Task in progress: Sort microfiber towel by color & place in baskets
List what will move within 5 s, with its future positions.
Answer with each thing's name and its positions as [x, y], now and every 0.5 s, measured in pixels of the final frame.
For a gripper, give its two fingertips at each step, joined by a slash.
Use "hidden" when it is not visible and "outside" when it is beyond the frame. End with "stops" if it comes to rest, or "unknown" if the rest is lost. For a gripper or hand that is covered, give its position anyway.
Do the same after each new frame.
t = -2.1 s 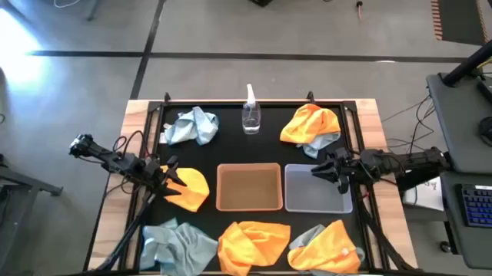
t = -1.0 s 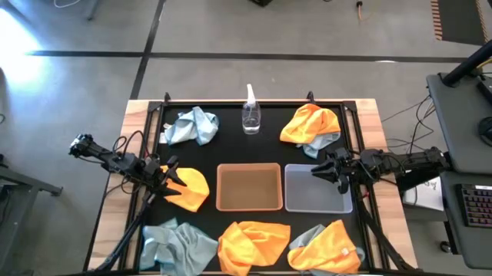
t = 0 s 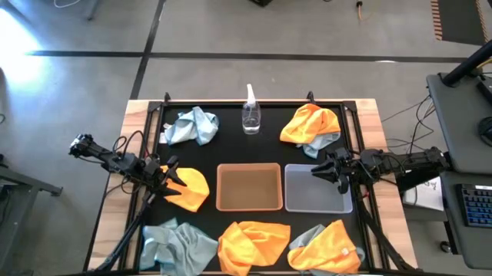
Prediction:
left gripper: [181, 194]/[187, 186] [181, 194]/[187, 186] [181, 194]/[187, 186] [181, 194]/[187, 186] [181, 194]/[187, 186] [182, 191]/[187, 183] [184, 176]/[187, 168] [186, 161]/[186, 153] [183, 148]/[182, 141] [177, 139]/[176, 134] [180, 133]/[175, 125]
right gripper: [311, 170]/[312, 175] [311, 170]/[312, 175] [311, 170]/[312, 175] [311, 170]/[312, 175] [311, 169]/[312, 174] [311, 167]/[312, 172] [311, 164]/[312, 169] [311, 161]/[312, 165] [314, 155]/[315, 159] [325, 141]/[325, 146] [331, 134]/[331, 140]

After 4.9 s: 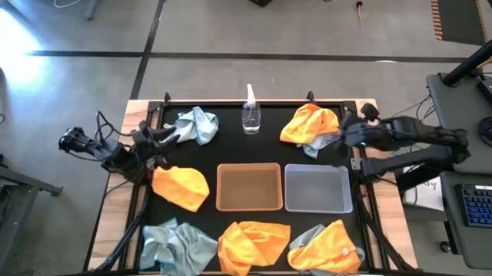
left gripper: [181, 136]/[177, 127] [177, 125]/[170, 119] [182, 128]/[175, 122] [186, 131]/[180, 125] [188, 133]/[182, 127] stops
right gripper: [332, 136]/[332, 143] [325, 125]/[329, 132] [322, 117]/[329, 124] [316, 118]/[324, 125] [315, 119]/[324, 126] [316, 119]/[324, 126] [318, 120]/[324, 125] [319, 121]/[323, 124] [321, 119]/[324, 122] [322, 115]/[325, 118] [323, 111]/[326, 114]

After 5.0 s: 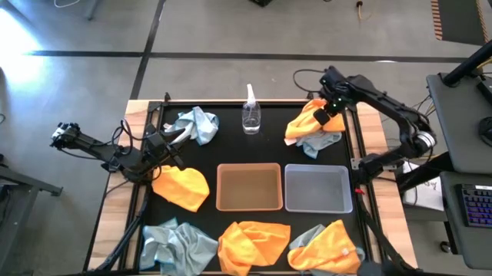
orange microfiber towel: [314, 121] [312, 123] [311, 126] [308, 139] [304, 160] [303, 179] [311, 190] [313, 191] [314, 191] stops
right gripper: [323, 111]/[326, 114] [323, 113]/[326, 116] [323, 116]/[325, 119] [321, 128]/[323, 131] [318, 147]/[320, 150] [316, 164]/[318, 167] [319, 173]/[321, 176] [318, 174]/[322, 180] [318, 173]/[323, 182] [318, 165]/[323, 176] [321, 147]/[325, 159]

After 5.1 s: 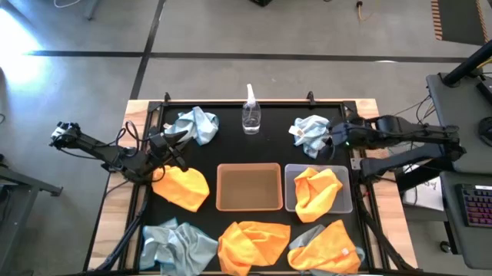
light blue microfiber towel: [316, 135] [316, 135] [316, 135] [316, 135] [316, 135] [315, 136] [314, 138] [314, 139] [314, 140] [308, 138] [303, 139]
right gripper: [322, 143]/[325, 155] [313, 129]/[319, 140] [309, 128]/[317, 138] [310, 130]/[317, 140] [311, 133]/[318, 143] [310, 135]/[318, 144] [310, 136]/[316, 145] [310, 138]/[315, 144] [311, 140]/[314, 143] [309, 135]/[311, 138] [306, 135]/[309, 138]

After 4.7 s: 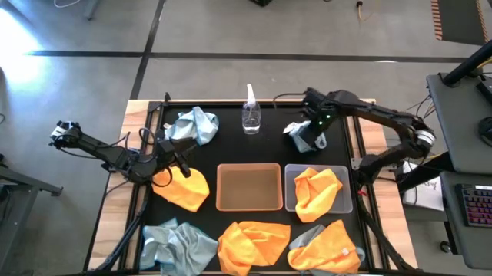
light blue microfiber towel: [305, 136] [302, 141] [298, 153] [294, 170] [279, 180] [265, 185] [249, 174] [238, 168] [240, 168] [245, 180] [250, 194]
right gripper: [307, 133]/[309, 136] [306, 137]/[308, 140] [302, 151]/[304, 154] [295, 171]/[297, 174] [282, 178]/[283, 182] [264, 177]/[266, 180] [243, 158]/[245, 161] [244, 159]/[246, 162] [256, 168]/[258, 171] [261, 180]/[263, 183] [263, 194]/[265, 197]

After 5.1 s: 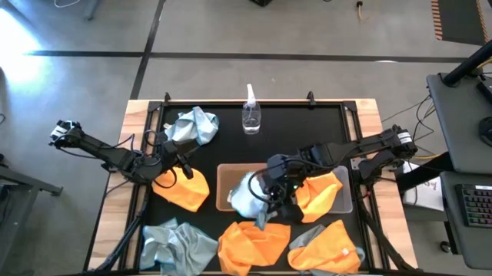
light blue microfiber towel: [251, 197] [251, 193] [251, 189] stops
left gripper: [199, 146]/[195, 140] [199, 146]/[195, 140] [199, 146]/[195, 140] [198, 145]/[194, 138] [195, 140]/[190, 133] [192, 135]/[186, 127] [188, 130]/[182, 123] [173, 129]/[165, 121] [172, 130]/[163, 124] [178, 130]/[169, 124] [185, 133]/[177, 126]
right gripper: [264, 196]/[266, 199] [261, 186]/[264, 191] [258, 175]/[261, 183] [261, 166]/[264, 176] [270, 159]/[273, 169] [280, 153]/[282, 163] [291, 145]/[291, 154] [300, 143]/[299, 151] stops

